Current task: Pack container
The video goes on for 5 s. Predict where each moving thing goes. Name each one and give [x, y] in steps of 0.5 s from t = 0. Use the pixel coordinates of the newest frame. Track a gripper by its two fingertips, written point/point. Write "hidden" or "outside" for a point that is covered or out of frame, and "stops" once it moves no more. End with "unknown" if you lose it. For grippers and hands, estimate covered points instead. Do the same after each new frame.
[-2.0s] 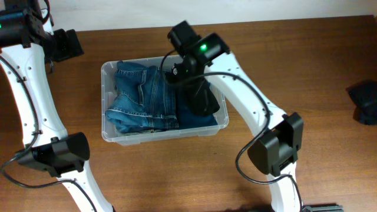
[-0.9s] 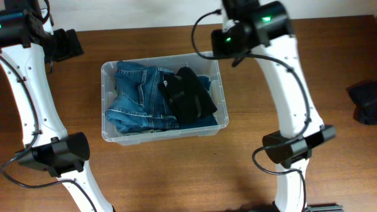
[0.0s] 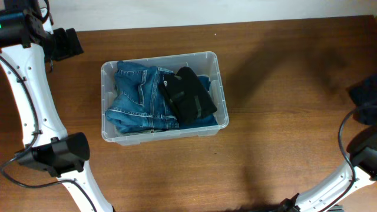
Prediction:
rolled black garment with tape band: [366, 102] [366, 102] [364, 103] [362, 104] [310, 96] [225, 82] [192, 83] [194, 94] [192, 95] stops
right gripper: outside outside outside outside outside [197, 72]/[203, 65] [195, 77]/[203, 70] [191, 85]/[202, 79] [182, 88]/[195, 81] [181, 90]/[195, 82] [209, 78]/[236, 65]

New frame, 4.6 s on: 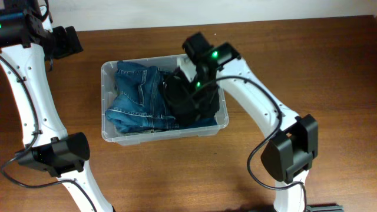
left gripper: [61, 26]/[73, 26] [61, 26]/[73, 26] [61, 26]/[73, 26] [61, 26]/[73, 26] [61, 26]/[73, 26] [61, 26]/[73, 26] [61, 26]/[73, 26] [61, 26]/[73, 26] [58, 25]/[70, 25] [35, 39]/[65, 38] [62, 115]/[101, 107]
right gripper: [181, 90]/[195, 82] [216, 76]/[247, 61] [250, 62]/[298, 40] [275, 57]/[333, 32] [255, 127]/[293, 114] [249, 134]/[285, 121] stops

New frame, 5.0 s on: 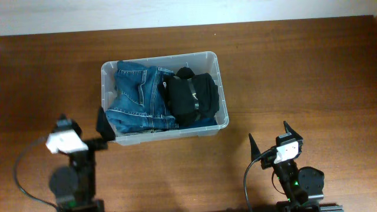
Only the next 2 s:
left gripper: [62, 115]/[101, 107] [78, 129]/[114, 124] [87, 137]/[121, 134] stops

